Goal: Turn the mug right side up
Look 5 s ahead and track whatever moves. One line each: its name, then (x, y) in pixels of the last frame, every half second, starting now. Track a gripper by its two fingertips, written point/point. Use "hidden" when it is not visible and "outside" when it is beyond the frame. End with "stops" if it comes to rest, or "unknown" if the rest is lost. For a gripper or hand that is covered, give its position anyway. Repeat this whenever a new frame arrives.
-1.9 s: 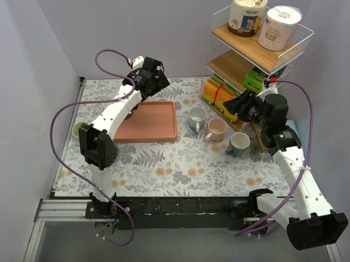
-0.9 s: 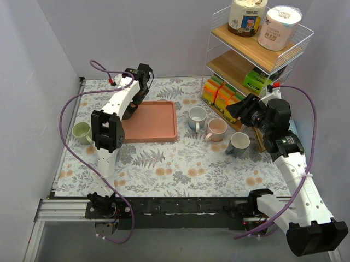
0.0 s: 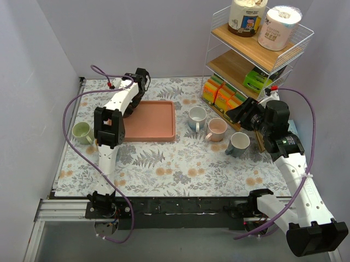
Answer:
dark green mug with wavy lines: (125, 110) (123, 110) (121, 111) (121, 111) (121, 111) (121, 111) (111, 101) (140, 75) (149, 71) stops
robot's left gripper: (127, 113)/(135, 101) (125, 116)/(130, 107) (124, 115)/(128, 109) (126, 113)/(129, 108) (126, 116)/(128, 112) (126, 114)/(127, 112) (130, 109)/(131, 107) (146, 85)/(146, 83) (155, 83)/(155, 82) stops
robot's right gripper: (227, 112)/(236, 116) (227, 112)/(236, 116) (227, 112)/(236, 116) (227, 112)/(236, 116) (228, 112)/(236, 116) (228, 111)/(237, 116) (215, 107)/(225, 111) (182, 103)/(186, 108) (169, 90)/(168, 95) (156, 85)/(156, 88) (153, 87)/(153, 88)

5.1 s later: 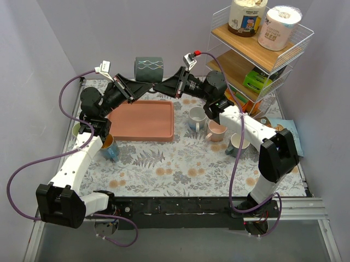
dark green mug with wavy lines: (149, 71) (147, 69) (146, 72) (144, 75) (149, 80) (151, 103) (151, 118) (150, 132) (148, 141) (146, 151) (136, 152)
robot's left gripper: (153, 85)/(153, 84) (152, 84)/(152, 83) (152, 86)/(154, 84) (148, 92)/(154, 88) (134, 94)/(145, 88) (117, 77)/(131, 67) (122, 81)/(137, 70) (128, 81)/(142, 69) (131, 81)/(145, 69) (131, 80)/(145, 68) (127, 77)/(142, 63)
robot's right gripper: (153, 87)/(153, 88) (152, 85)/(152, 86) (151, 87)/(151, 88) (152, 88)/(152, 89) (158, 88)/(158, 88) (161, 111)/(161, 112) (163, 124)/(163, 125) (161, 136)/(162, 137) (158, 143)/(159, 142) (154, 152)/(155, 151) (146, 154)/(147, 153)

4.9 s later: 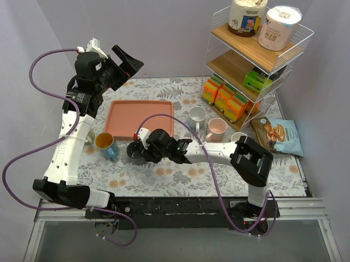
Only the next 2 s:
dark green mug with wavy lines: (137, 152) (134, 147) stops
robot's left gripper: (128, 76)/(143, 63) (119, 81)/(134, 66) (119, 82)/(135, 68) (111, 90)/(128, 76) (108, 92)/(125, 77)
robot's right gripper: (147, 156)/(148, 154) (140, 151)/(141, 149) (138, 156)/(149, 143) (165, 111)/(182, 101) (201, 91)/(222, 85)

